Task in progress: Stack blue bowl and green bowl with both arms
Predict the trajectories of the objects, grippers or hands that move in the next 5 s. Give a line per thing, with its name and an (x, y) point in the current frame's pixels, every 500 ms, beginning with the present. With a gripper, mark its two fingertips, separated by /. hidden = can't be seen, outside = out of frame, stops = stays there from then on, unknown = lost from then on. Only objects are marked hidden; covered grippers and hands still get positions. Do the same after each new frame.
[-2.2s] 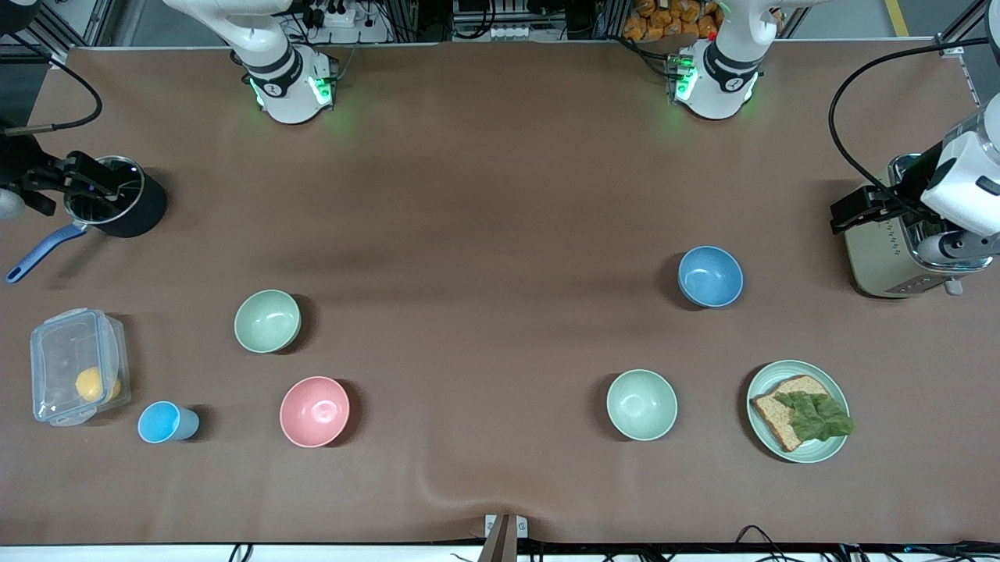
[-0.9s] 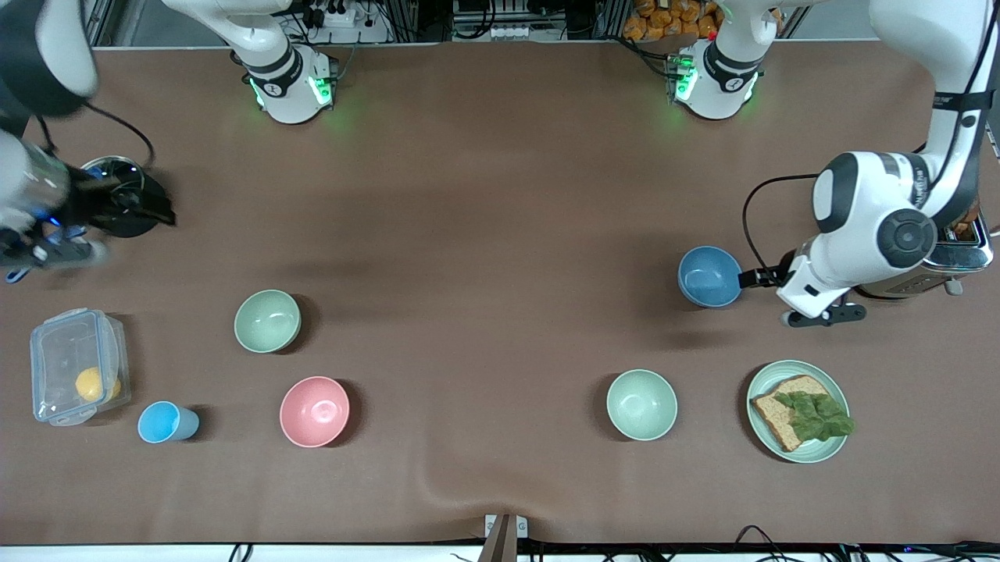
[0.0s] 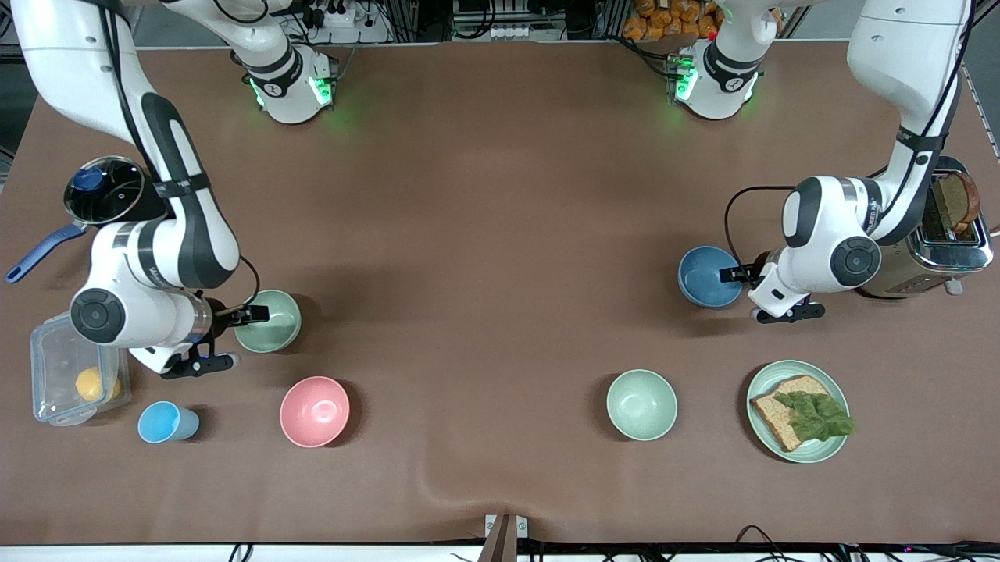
green bowl: (267, 322) (267, 322) (267, 322) (280, 319) (318, 308) (376, 310) (436, 315) (484, 318) (484, 318) (484, 318) hidden
blue bowl: (709, 276) (711, 278) (712, 279) (716, 281) (693, 264) (659, 260) (625, 260) (590, 263) (558, 284) (518, 310) (495, 320)
robot's left gripper: (725, 277)/(760, 272) (733, 275)/(745, 274) (737, 276)/(739, 276) (745, 280)/(747, 279) (726, 264)/(729, 264) (697, 261)/(699, 260) (647, 249)/(650, 248) (619, 257)/(621, 256) (586, 273)/(589, 273) (541, 297)/(544, 296) (512, 307)/(514, 306)
robot's right gripper: (220, 324)/(263, 317) (227, 332)/(267, 324) (234, 330)/(264, 324) (257, 324)/(259, 324) (283, 310)/(286, 310) (393, 309)/(395, 309) (445, 315)/(447, 316) (464, 305)/(479, 310) (412, 319)/(442, 339) (417, 317)/(431, 353) (422, 318)/(432, 355)

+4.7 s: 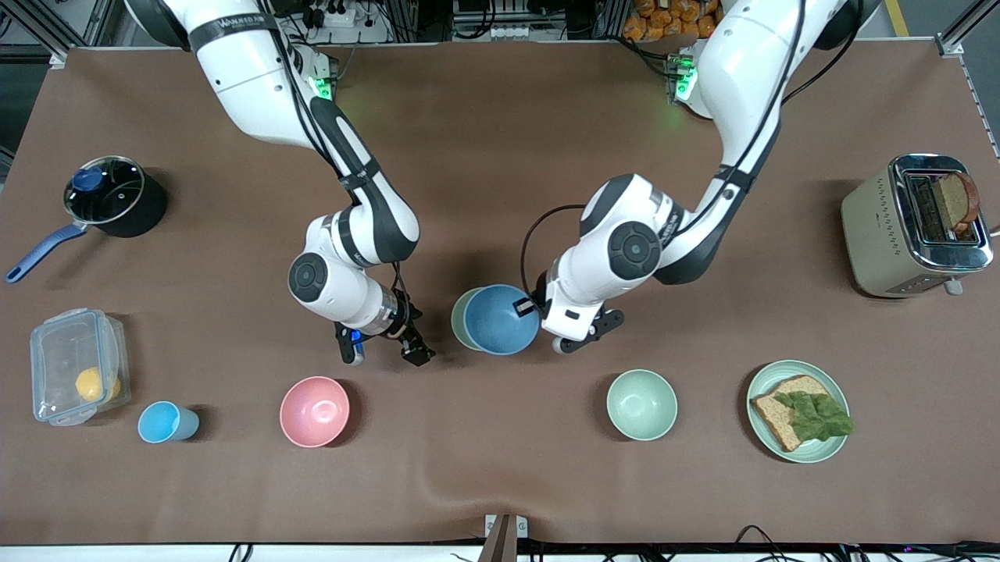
blue bowl: (502, 320) (491, 320) stops
robot's left gripper: (526, 305)/(528, 304) (509, 306)/(511, 305) (507, 303)/(509, 302) (504, 299)/(505, 298) (505, 300)/(507, 299) (493, 311)/(514, 298) (567, 317)/(610, 293) (710, 253)/(769, 234) (794, 242)/(859, 232) (817, 219)/(882, 209) (812, 206)/(877, 200)
robot's right gripper: (419, 317)/(431, 354) (428, 316)/(438, 353) (433, 315)/(443, 352) (433, 315)/(443, 352) (433, 315)/(443, 352) (433, 315)/(443, 352) (422, 325)/(436, 361) (340, 324)/(374, 350) (202, 278)/(255, 284) (105, 219)/(167, 213) (49, 206)/(114, 202)

